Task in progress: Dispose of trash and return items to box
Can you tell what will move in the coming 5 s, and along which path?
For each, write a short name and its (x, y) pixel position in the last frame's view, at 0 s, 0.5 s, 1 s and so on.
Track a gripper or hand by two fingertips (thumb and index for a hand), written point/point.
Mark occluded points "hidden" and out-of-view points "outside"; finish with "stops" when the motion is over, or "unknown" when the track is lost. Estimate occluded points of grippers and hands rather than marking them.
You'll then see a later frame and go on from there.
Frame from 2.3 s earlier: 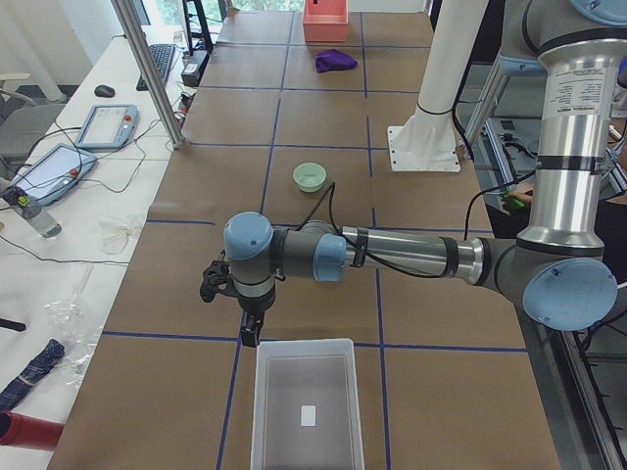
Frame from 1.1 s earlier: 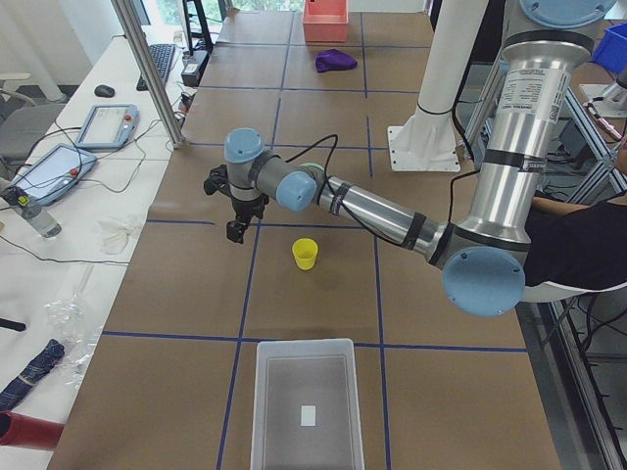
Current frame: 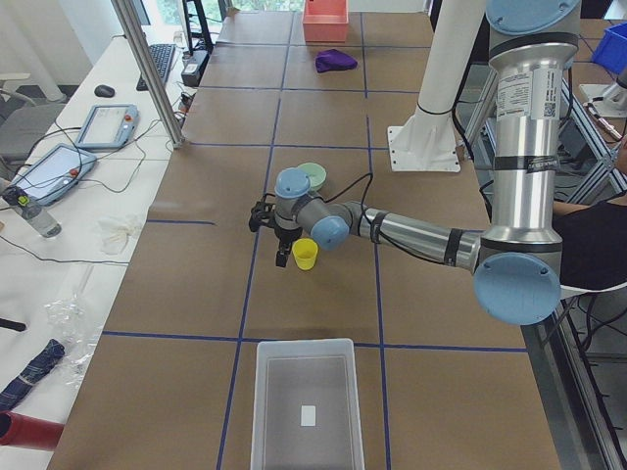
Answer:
yellow cup: (305, 254) (305, 254) (305, 254) (305, 252) (305, 245) (287, 237) (274, 268) (265, 310) (268, 328) (271, 341) (275, 354)
left gripper: (280, 266)/(284, 258) (288, 267)/(291, 259) (295, 267)/(298, 261) (300, 265)/(302, 260) (298, 254)/(300, 250) (280, 244)/(282, 240) (261, 276)/(265, 273) (245, 322)/(250, 319) (245, 345)/(251, 342) (249, 361)/(255, 357) (253, 377)/(259, 373)
right gripper: outside outside outside outside outside (309, 6)/(311, 4) (310, 14)/(312, 11) (313, 26)/(314, 23) (319, 43)/(320, 40) (321, 51)/(322, 48) (324, 60)/(324, 56)

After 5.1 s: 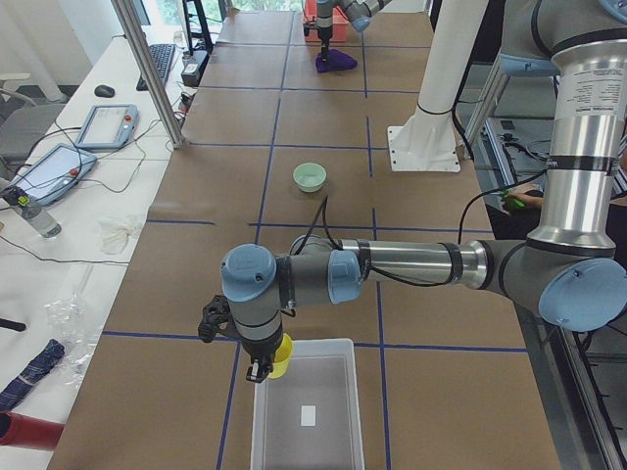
yellow cup: (276, 356) (277, 368) (277, 371) (277, 373) (276, 372) (275, 370) (280, 372) (289, 366) (299, 359) (303, 361) (304, 362)
purple cloth: (335, 61) (335, 61) (335, 61) (335, 61) (335, 61) (335, 61) (329, 59) (323, 40) (317, 21) (322, 12) (328, 6)
left gripper: (254, 381)/(260, 377) (256, 395)/(261, 390) (257, 399)/(262, 394) (258, 401)/(263, 396) (257, 400)/(263, 395) (256, 398)/(262, 393) (261, 401)/(266, 396) (270, 395)/(275, 391) (279, 389)/(284, 385) (284, 390)/(289, 385) (283, 379)/(288, 375)
right gripper: (324, 62)/(324, 58) (323, 54)/(323, 51) (322, 54)/(323, 51) (322, 55)/(323, 52) (322, 57)/(323, 54) (322, 59)/(323, 56) (320, 45)/(321, 42) (318, 24)/(319, 21) (315, 2)/(317, 0) outside outside

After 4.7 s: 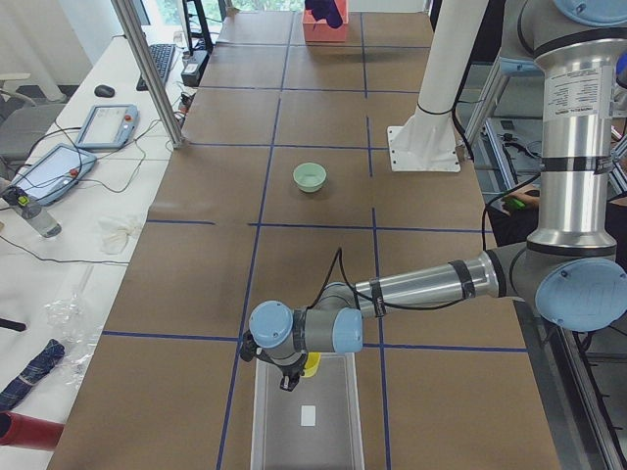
purple cloth: (323, 9) (331, 5) (338, 1) (333, 7) (328, 13) (325, 18) stops
left gripper: (286, 391)/(291, 386) (280, 372)/(286, 368) (275, 351)/(281, 348) (268, 301)/(273, 297) (261, 251)/(265, 245) (265, 213)/(267, 206) (292, 201)/(293, 194) (310, 195)/(311, 187) (313, 197)/(313, 189) (316, 199)/(316, 191) (316, 193)/(316, 188)

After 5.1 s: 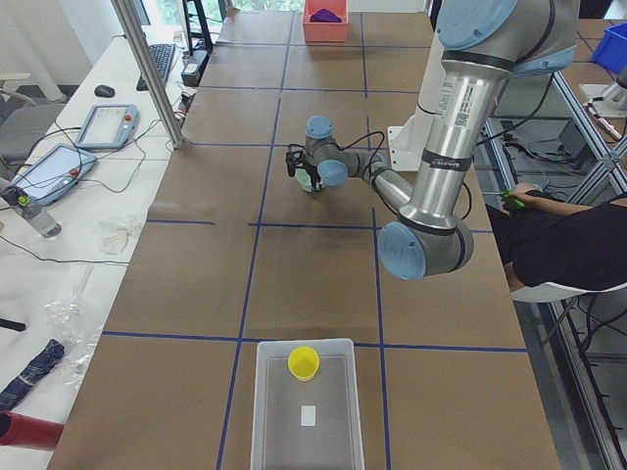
pale green bowl: (311, 176) (295, 182) (280, 189) hidden hidden hidden hidden hidden hidden (310, 432) (310, 432)
left gripper: (316, 191)/(316, 187) (299, 199)/(299, 195) (281, 207)/(282, 202) (282, 266)/(283, 261) (288, 338)/(290, 333) (294, 410)/(296, 405) (311, 445)/(313, 440) (324, 463)/(324, 456) (322, 468)/(322, 462) (310, 468)/(309, 460) (261, 405)/(264, 395)
human hand: (508, 194)/(512, 202) outside outside outside outside (516, 186)/(506, 199) stops

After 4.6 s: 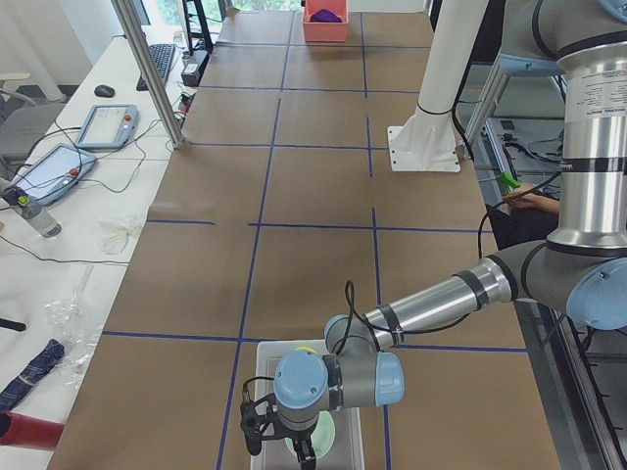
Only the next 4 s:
left gripper: (309, 468)/(308, 459) (255, 396)/(258, 387) (250, 354)/(254, 345) (252, 316)/(255, 307) (257, 325)/(259, 316) (261, 331)/(262, 322) stops

